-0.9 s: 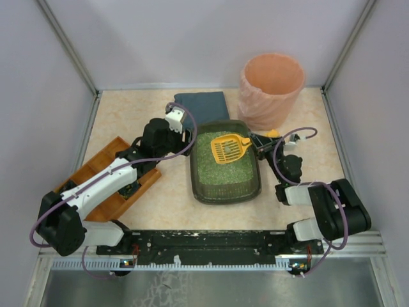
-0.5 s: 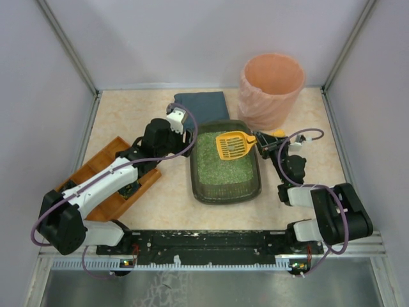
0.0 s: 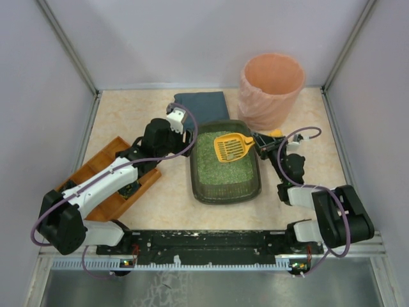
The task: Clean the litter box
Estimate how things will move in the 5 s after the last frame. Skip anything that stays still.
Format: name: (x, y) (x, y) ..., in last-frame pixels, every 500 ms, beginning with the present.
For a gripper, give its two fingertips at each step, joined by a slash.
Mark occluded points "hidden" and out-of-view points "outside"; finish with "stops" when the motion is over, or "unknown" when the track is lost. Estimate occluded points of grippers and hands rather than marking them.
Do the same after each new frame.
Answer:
yellow slotted litter scoop: (240, 145) (245, 127) (274, 79) (292, 59) (290, 66) (290, 63) (273, 87) (247, 136) (238, 158) (238, 162) (240, 164)
small grey-green clump: (230, 156) (235, 139) (261, 91) (277, 70) hidden hidden hidden hidden hidden hidden hidden
robot's left gripper: (180, 138)/(194, 143) (179, 137)/(195, 143) (176, 136)/(195, 143) (174, 135)/(194, 142) stops
robot's right gripper: (251, 132)/(251, 133) (253, 115)/(253, 116) (289, 61)/(289, 62) (308, 45)/(308, 46) (293, 55)/(294, 56) (291, 48)/(293, 49) (257, 66)/(258, 65) (235, 127)/(236, 127) (238, 143)/(239, 143) (237, 148)/(240, 149) (246, 146)/(262, 149)

